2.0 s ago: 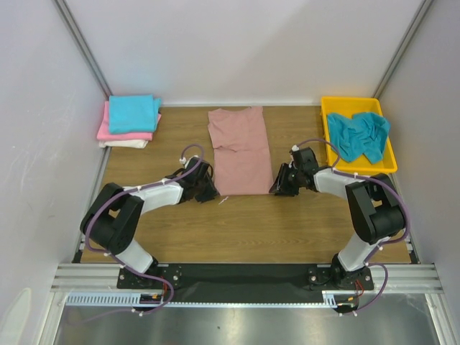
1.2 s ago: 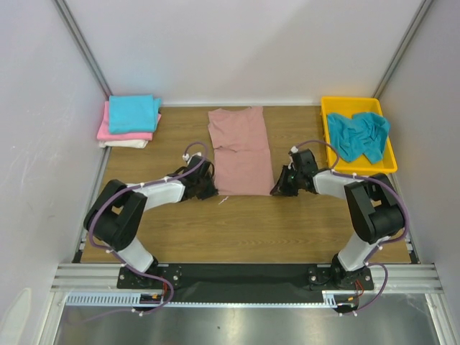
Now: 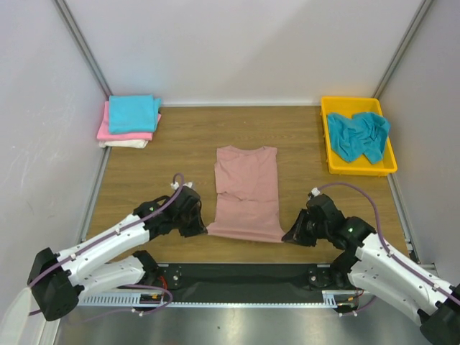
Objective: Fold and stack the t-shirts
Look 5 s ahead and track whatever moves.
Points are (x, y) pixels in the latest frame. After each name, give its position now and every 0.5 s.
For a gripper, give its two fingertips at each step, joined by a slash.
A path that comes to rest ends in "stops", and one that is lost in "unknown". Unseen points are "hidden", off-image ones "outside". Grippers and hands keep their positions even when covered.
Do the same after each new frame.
dusty pink t-shirt: (247, 195) (246, 181) (247, 178) (247, 176) (246, 175) (246, 173) stops
robot's left gripper: (205, 231)/(205, 231) (203, 202)/(203, 202) (209, 174)/(209, 174) (209, 160)/(209, 160) (212, 152)/(212, 152) (213, 153)/(213, 153) (201, 151)/(218, 146) (216, 139)/(231, 131) (225, 148)/(237, 139) (222, 150)/(234, 140) (219, 138)/(235, 131)
robot's right gripper: (284, 239)/(284, 239) (284, 205)/(284, 205) (286, 176)/(286, 176) (283, 163)/(283, 163) (281, 156)/(281, 156) (277, 153)/(277, 153) (271, 140)/(286, 145) (260, 135)/(272, 142) (257, 139)/(267, 146) (261, 138)/(270, 145) (261, 130)/(272, 136)

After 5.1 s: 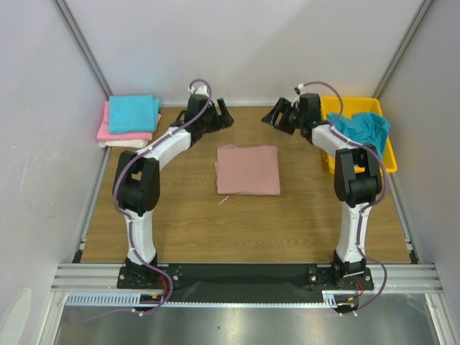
dusty pink t-shirt: (248, 171) (248, 171) (248, 171) (249, 170) (249, 170) (229, 151) (198, 131) (184, 125) (172, 121) (156, 117) (149, 112)
robot's left gripper: (215, 125)/(232, 120) (198, 146)/(219, 141) (209, 167)/(229, 161) (215, 171)/(232, 165) (228, 164)/(228, 164) (215, 138)/(215, 138) (186, 115)/(186, 115) (175, 103)/(175, 103) (160, 103)/(160, 103) (144, 96)/(144, 96) (134, 90)/(134, 90)
robot's right gripper: (263, 120)/(275, 126) (280, 127)/(299, 134) (288, 149)/(308, 157) (302, 144)/(324, 153) (309, 130)/(333, 140) (311, 127)/(334, 137) (301, 122)/(322, 131) (305, 117)/(324, 128) (300, 121)/(318, 132) (297, 122)/(315, 133) (295, 124)/(312, 135)

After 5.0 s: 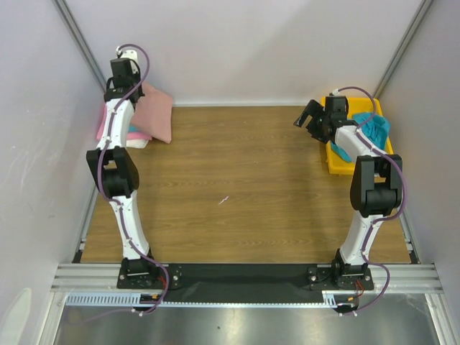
dusty pink t-shirt: (149, 112) (147, 107) (143, 101) (136, 98) (131, 103) (128, 111) stops
robot's left gripper: (134, 90)/(134, 90) (136, 86)/(136, 86) (130, 80)/(130, 80) (116, 77)/(116, 77) (111, 96)/(112, 96) (95, 105)/(116, 97) (122, 85)/(142, 74) (149, 101)/(171, 98) (152, 112)/(171, 116) (155, 118)/(163, 121) (155, 120)/(155, 120)
robot's right gripper: (295, 124)/(312, 135) (294, 124)/(311, 136) (293, 125)/(310, 137) (292, 128)/(309, 139) (290, 126)/(307, 138) (287, 126)/(303, 137) (286, 122)/(302, 134) (293, 121)/(308, 134) (290, 123)/(305, 135) stops

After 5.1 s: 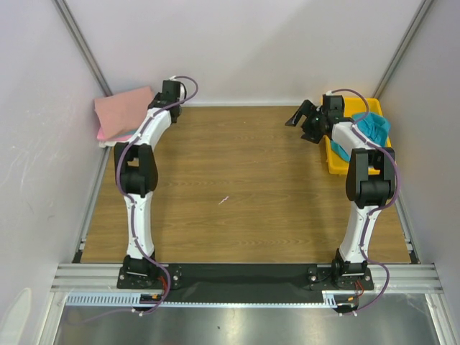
robot's left gripper: (153, 117)/(153, 117) (150, 125)/(151, 126) (131, 102)/(155, 105) (111, 153)/(123, 135) (107, 151)/(111, 130) (105, 146)/(107, 126) (104, 135)/(105, 128) (102, 126)/(102, 125) (96, 109)/(96, 108) (96, 130)/(103, 115) (106, 130)/(120, 112)
robot's right gripper: (286, 124)/(302, 136) (286, 124)/(301, 136) (285, 124)/(300, 136) (282, 125)/(298, 136) (282, 126)/(298, 137) (282, 127)/(297, 139) (281, 127)/(297, 139) (279, 126)/(295, 138) stops

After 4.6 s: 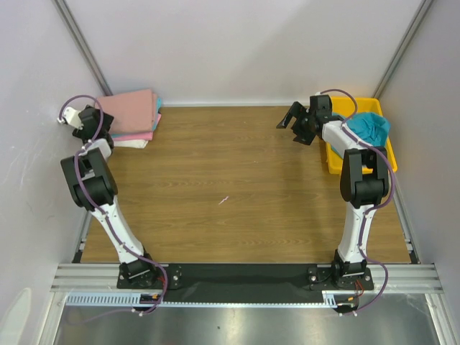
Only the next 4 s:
robot's left gripper: (96, 132)/(104, 116) (113, 122)/(128, 105) (129, 89)/(145, 76) (140, 102)/(155, 90) (122, 85)/(145, 77) (146, 151)/(170, 148) (131, 185)/(155, 179) (124, 191)/(149, 181) (125, 192)/(149, 183)
robot's right gripper: (278, 127)/(294, 139) (277, 126)/(293, 138) (281, 125)/(296, 137) (282, 124)/(297, 136) (294, 102)/(313, 112) (301, 138)/(323, 147) (311, 168)/(332, 178) (313, 178)/(334, 188) (315, 180)/(335, 192)

